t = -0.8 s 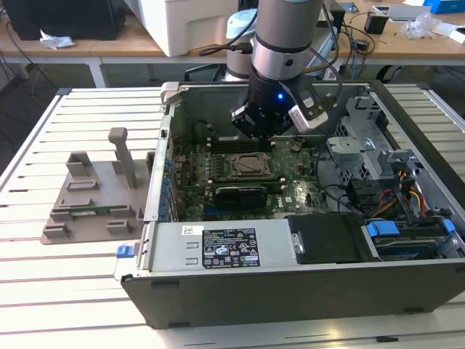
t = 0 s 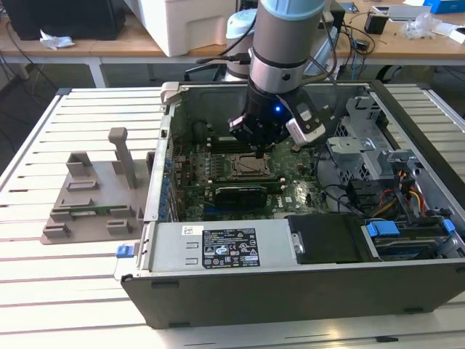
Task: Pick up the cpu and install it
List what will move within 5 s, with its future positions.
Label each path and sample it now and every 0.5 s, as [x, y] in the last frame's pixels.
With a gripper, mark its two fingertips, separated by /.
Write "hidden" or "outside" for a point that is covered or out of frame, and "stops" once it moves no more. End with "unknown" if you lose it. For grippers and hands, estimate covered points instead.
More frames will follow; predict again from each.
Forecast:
gripper: [258, 155]/[258, 155] [255, 160]/[255, 160] [249, 165]/[248, 165] [244, 170]/[244, 170] [237, 175]/[237, 175] [230, 176]/[230, 176] [228, 177]/[227, 177] [227, 177]/[227, 177] [228, 177]/[227, 177] [228, 176]/[228, 176] [232, 176]/[231, 176]

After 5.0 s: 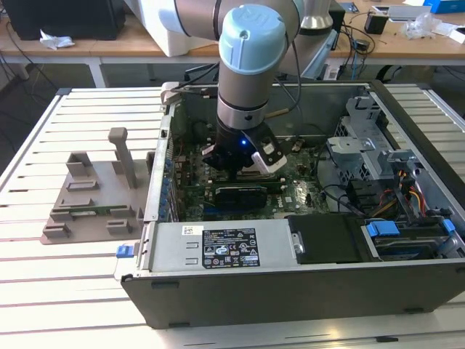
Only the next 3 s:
gripper: [232, 176]/[231, 176] [229, 175]/[228, 175] [228, 173]/[228, 173] [235, 170]/[235, 170] [244, 167]/[243, 168] [248, 164]/[248, 164] [250, 152]/[249, 152]

